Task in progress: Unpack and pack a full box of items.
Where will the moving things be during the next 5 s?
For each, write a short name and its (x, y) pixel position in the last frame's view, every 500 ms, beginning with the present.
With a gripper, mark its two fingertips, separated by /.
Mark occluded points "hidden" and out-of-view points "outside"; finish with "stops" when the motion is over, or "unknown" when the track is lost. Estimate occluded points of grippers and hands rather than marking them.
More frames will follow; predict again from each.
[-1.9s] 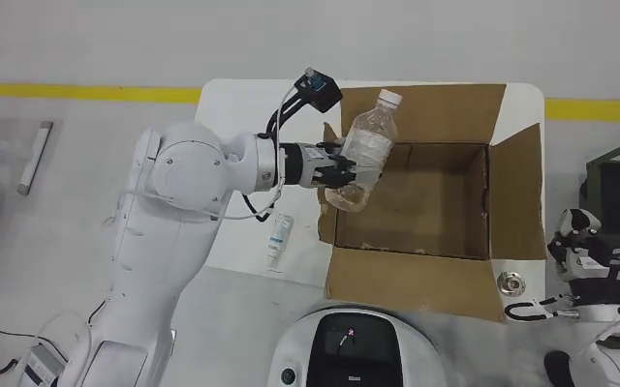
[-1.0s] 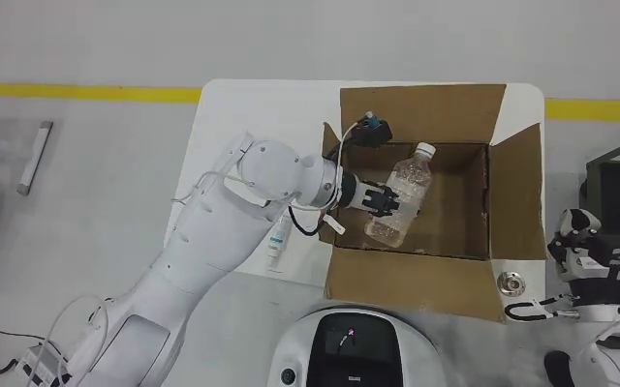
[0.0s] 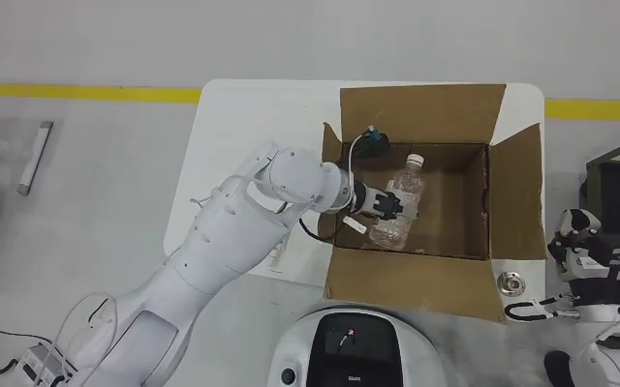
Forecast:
clear plastic water bottle: (399, 204) (389, 203) stops
robot's left gripper: (390, 211)/(417, 216) (379, 211)/(408, 212) (373, 212)/(402, 215) (361, 209)/(414, 212) (377, 195)/(439, 203) (354, 177)/(417, 193) (293, 175)/(348, 191) (250, 181)/(303, 193) (250, 181)/(304, 194) (213, 203)/(267, 232) (231, 227)/(283, 261)

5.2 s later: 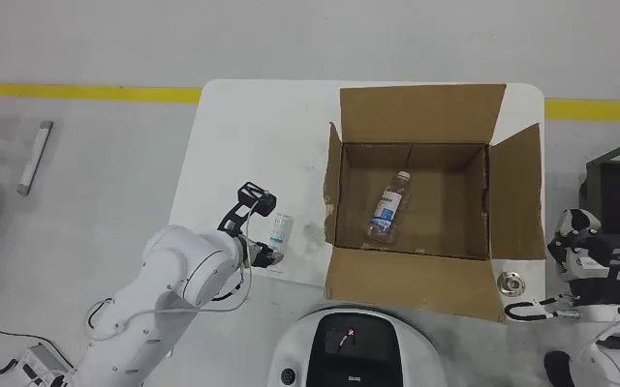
small white spray bottle: (279, 240) (279, 240) (279, 240) (279, 240) (279, 240) (279, 240) (279, 240) (277, 235) (285, 216) (293, 198) (316, 190)
robot's left gripper: (233, 227)/(284, 260) (234, 225)/(285, 255) (243, 222)/(294, 243) (253, 222)/(298, 239) (261, 225)/(295, 238) (265, 226)/(290, 236) (269, 229)/(290, 237) (271, 225)/(285, 230) (266, 204)/(282, 209) (288, 175)/(306, 186) (290, 177)/(309, 188)

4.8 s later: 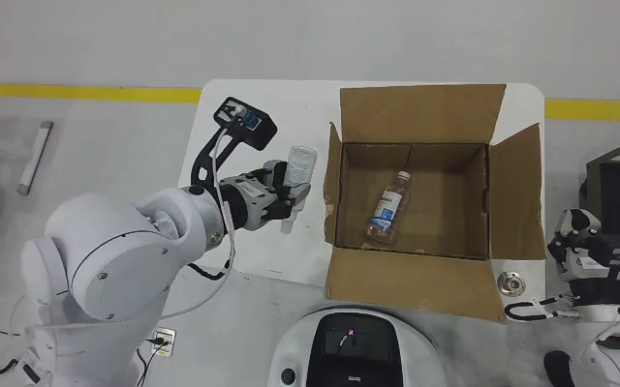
clear plastic water bottle: (388, 208) (388, 208) (388, 208) (388, 208) (388, 208) (388, 208) (391, 209) (401, 213) (408, 215) stops
small white spray bottle: (297, 187) (344, 195) (391, 203) (410, 206) (406, 204) (394, 201) (384, 198) hidden hidden hidden hidden
robot's left gripper: (290, 177)/(309, 188) (323, 164)/(343, 180) (402, 192)/(419, 208) (404, 197)/(421, 212) (412, 194)/(429, 208) (389, 188)/(405, 197) (376, 194)/(393, 203) (358, 182)/(414, 210) (371, 178)/(425, 229) (366, 174)/(423, 229) (366, 174)/(423, 229)
robot's right gripper: (563, 209)/(564, 209) (563, 209)/(564, 209) (563, 209)/(564, 209) (563, 209)/(564, 209) (563, 209)/(564, 209) (563, 209)/(564, 209) (563, 209)/(564, 209) (563, 209)/(564, 209) (575, 216)/(576, 216) (575, 237)/(576, 237) (538, 266)/(539, 266)

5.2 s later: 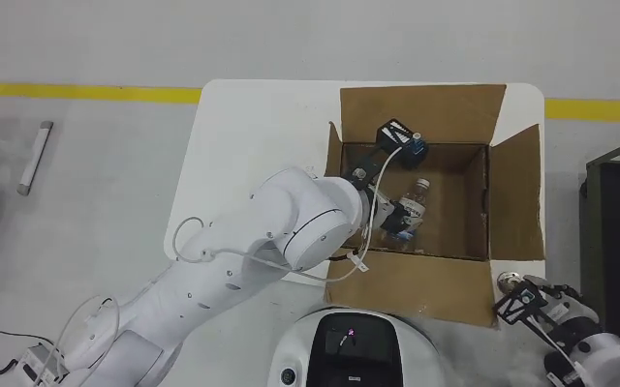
round metal flange: (511, 283) (511, 283) (511, 283) (511, 283) (511, 283) (511, 283) (510, 283) (510, 283) (510, 283) (525, 277) (582, 244)
robot's right gripper: (528, 280)/(529, 279) (512, 281)/(519, 274) (514, 292)/(529, 276) (510, 298)/(530, 275) (507, 295)/(525, 273) (505, 295)/(521, 274) (505, 292)/(521, 273) (503, 292)/(518, 274) (506, 288)/(513, 278) (521, 278)/(530, 269) (577, 249)/(594, 240)

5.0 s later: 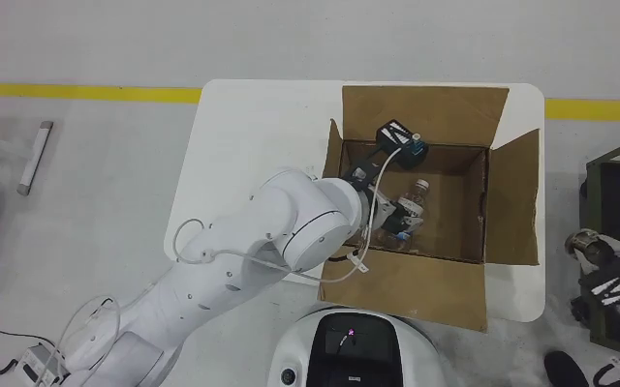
round metal flange: (582, 244) (593, 233) (597, 229) (583, 225) (520, 208) (446, 203) (439, 209) (438, 225) (429, 231) (418, 242) (418, 242)
robot's left gripper: (366, 174)/(423, 228) (334, 125)/(403, 183) (316, 120)/(388, 174) (311, 115)/(384, 170) (251, 90)/(337, 135) stops
robot's right gripper: (577, 249)/(594, 240) (586, 238)/(605, 228) (588, 238)/(608, 225) (587, 235)/(607, 220) (508, 213)/(522, 198) (435, 209)/(444, 197) (433, 214)/(442, 202) (432, 229)/(440, 219) (424, 233)/(441, 210) (434, 195)/(445, 185) (562, 156)/(563, 155)

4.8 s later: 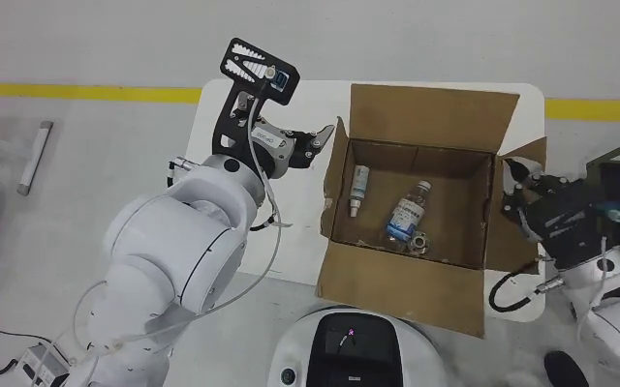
robot's left gripper: (251, 90)/(337, 135) (256, 95)/(340, 139) (275, 125)/(321, 157) (302, 146)/(302, 147) (302, 146)/(302, 147) (302, 146)/(302, 147) (286, 152)/(286, 153) (336, 170)/(336, 171) (345, 176)/(346, 176) (364, 183)/(364, 184) (394, 201)/(394, 202)
robot's right gripper: (498, 160)/(499, 160) outside (601, 199)/(602, 199) (537, 191)/(538, 191) (546, 185)/(546, 185) (533, 189)/(533, 188) (505, 196)/(505, 195) (484, 201)/(485, 201) (483, 202)/(484, 201) (472, 203)/(473, 202) (468, 204)/(469, 204)

